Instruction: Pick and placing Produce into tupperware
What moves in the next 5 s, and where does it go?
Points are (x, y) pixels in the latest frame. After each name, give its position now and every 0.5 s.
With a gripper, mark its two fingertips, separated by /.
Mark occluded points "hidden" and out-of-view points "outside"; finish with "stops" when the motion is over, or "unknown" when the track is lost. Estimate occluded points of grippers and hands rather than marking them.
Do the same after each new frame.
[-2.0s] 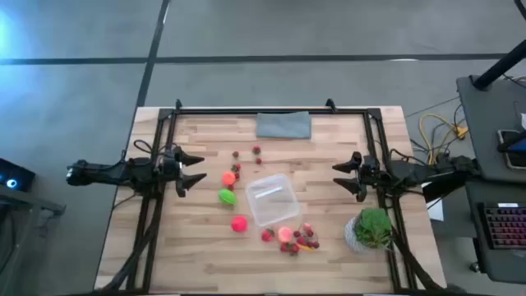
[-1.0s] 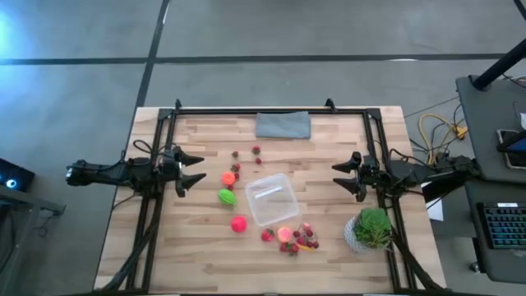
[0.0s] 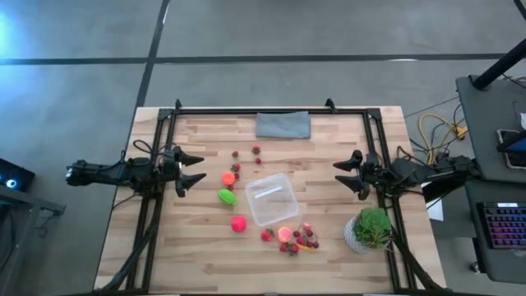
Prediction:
robot's left gripper: (205, 161)/(207, 175) (205, 161)/(207, 175) (201, 151)/(201, 158) (187, 132)/(186, 135) (192, 136)/(191, 141) (200, 141)/(210, 153) (210, 164)/(215, 179) (217, 158)/(223, 174) (221, 157)/(225, 174) (224, 154)/(225, 167) (228, 139)/(238, 144)
robot's right gripper: (335, 176)/(333, 165) (350, 152)/(347, 144) (368, 139)/(361, 132) (367, 117)/(364, 113) (338, 123)/(347, 123) (323, 135)/(335, 133) (314, 158)/(325, 153) (310, 163)/(321, 157) (311, 165)/(322, 158) (311, 165)/(322, 158) (316, 161)/(326, 154)

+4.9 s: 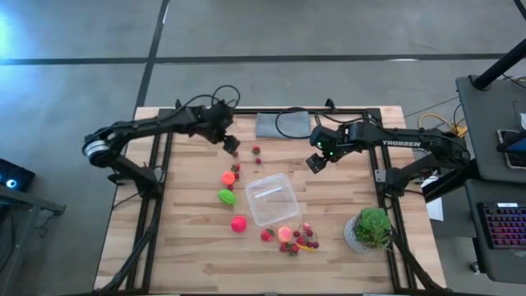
robot's left gripper: (226, 138)/(235, 144) (229, 150)/(240, 154) (231, 150)/(241, 155) (231, 152)/(240, 156) (234, 151)/(239, 153) (233, 154)/(238, 156) (231, 154)/(236, 156) (230, 151)/(238, 157) (229, 153)/(236, 158) (230, 154)/(233, 157) (250, 154)/(253, 158)
robot's right gripper: (315, 162)/(326, 155) (317, 156)/(328, 149) (318, 152)/(329, 146) stops

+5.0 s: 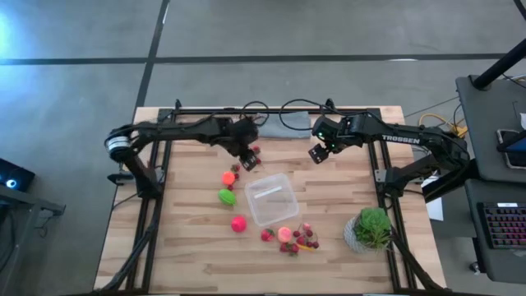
robot's left gripper: (250, 154)/(253, 158) (267, 184)/(268, 189) (260, 191)/(262, 197) (255, 183)/(258, 195) (240, 158)/(246, 170) (221, 155)/(226, 168) (214, 157)/(219, 170) stops
robot's right gripper: (318, 152)/(329, 145) (323, 149)/(334, 141) (335, 141)/(346, 135) (331, 158)/(339, 148) (329, 191)/(332, 178) (312, 223)/(317, 210) (303, 234)/(308, 220) (305, 228)/(309, 217) (305, 229)/(309, 218) (303, 229)/(307, 220) (307, 228)/(308, 224)

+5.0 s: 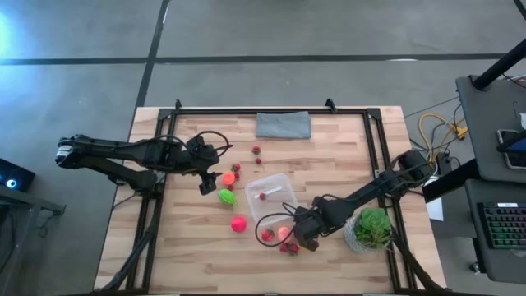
robot's left gripper: (218, 159)/(222, 172) (219, 159)/(222, 172) (219, 160)/(223, 173) (220, 164)/(224, 177) (242, 150)/(246, 160) (244, 153)/(248, 163) (244, 132)/(253, 135) (250, 140)/(259, 143) (252, 146)/(261, 150) stops
robot's right gripper: (307, 228)/(308, 224) (298, 207)/(300, 203) (280, 199)/(284, 191) (284, 179)/(293, 169) (308, 173)/(318, 163) (318, 184)/(324, 172) (322, 188)/(330, 179) (323, 185)/(331, 176) stops

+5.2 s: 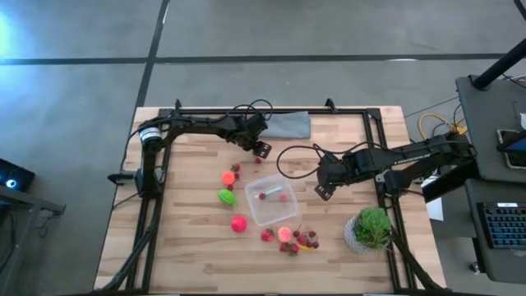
large red strawberry: hidden hidden hidden hidden hidden hidden hidden (263, 181) (258, 207) (265, 213) (265, 214)
robot's left gripper: (255, 147)/(261, 150) (252, 149)/(258, 152) (252, 148)/(257, 152) (250, 147)/(258, 153) (249, 148)/(255, 153) (250, 148)/(255, 152) (259, 153)/(262, 158) (262, 181)/(263, 188) (258, 199)/(260, 208) (263, 199)/(267, 211) (255, 205)/(259, 217)
robot's right gripper: (322, 183)/(331, 174) (322, 182)/(331, 173) (322, 182)/(331, 173) (322, 182)/(331, 173) (322, 181)/(330, 172) (322, 181)/(330, 172) (322, 183)/(331, 174) (322, 183)/(332, 177) (320, 186)/(332, 182) (321, 203)/(330, 195) (320, 242)/(323, 229)

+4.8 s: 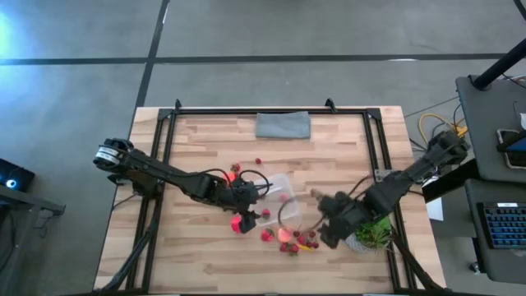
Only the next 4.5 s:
dark red cherry: (312, 234) hidden hidden hidden hidden hidden hidden hidden (285, 203) (285, 203)
robot's left gripper: (256, 204)/(260, 216) (255, 206)/(259, 218) (250, 206)/(253, 219) (250, 206)/(253, 219) (250, 206)/(253, 219) (250, 206)/(253, 219) (248, 206)/(251, 218) (235, 195)/(239, 207) (228, 194)/(232, 204) (231, 194)/(233, 206)
robot's right gripper: (318, 231)/(323, 219) (317, 240)/(320, 227) (311, 238)/(313, 227) (311, 238)/(313, 227) (311, 237)/(312, 229) (315, 234)/(316, 229) (287, 207)/(289, 202) (281, 206)/(284, 198) (301, 228)/(304, 215) (315, 242)/(320, 230)

